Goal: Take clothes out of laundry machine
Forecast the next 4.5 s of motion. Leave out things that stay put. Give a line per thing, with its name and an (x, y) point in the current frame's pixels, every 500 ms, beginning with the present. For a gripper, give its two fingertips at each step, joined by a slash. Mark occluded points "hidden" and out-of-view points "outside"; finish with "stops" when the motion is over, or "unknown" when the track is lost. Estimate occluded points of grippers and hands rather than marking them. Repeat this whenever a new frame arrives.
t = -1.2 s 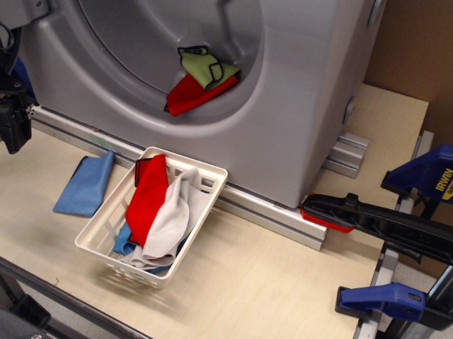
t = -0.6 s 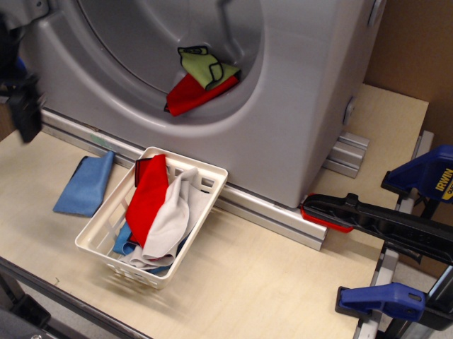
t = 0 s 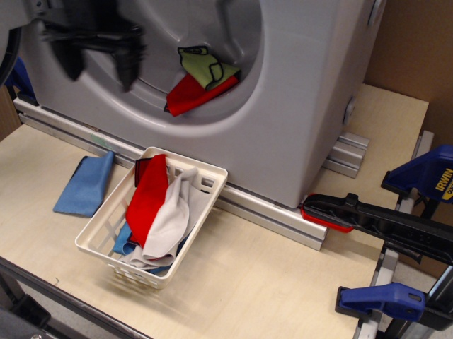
green cloth with black trim: (206, 68) (206, 68) (206, 68) (209, 69) (211, 72) (202, 81) (182, 92) (151, 119) (144, 182) (140, 195)
red cloth with black trim: (198, 93) (198, 93) (198, 93) (201, 93) (201, 94) (193, 102) (173, 114) (143, 143) (134, 204) (131, 223)
black robot gripper: (74, 80)/(127, 91) (134, 67)/(180, 73) (166, 58)/(210, 66) (188, 64)/(228, 72) (197, 76)/(230, 82) (193, 87)/(214, 91) (174, 100)/(189, 105) (143, 127)/(161, 132) (139, 188)/(155, 193) (128, 197)/(155, 206)

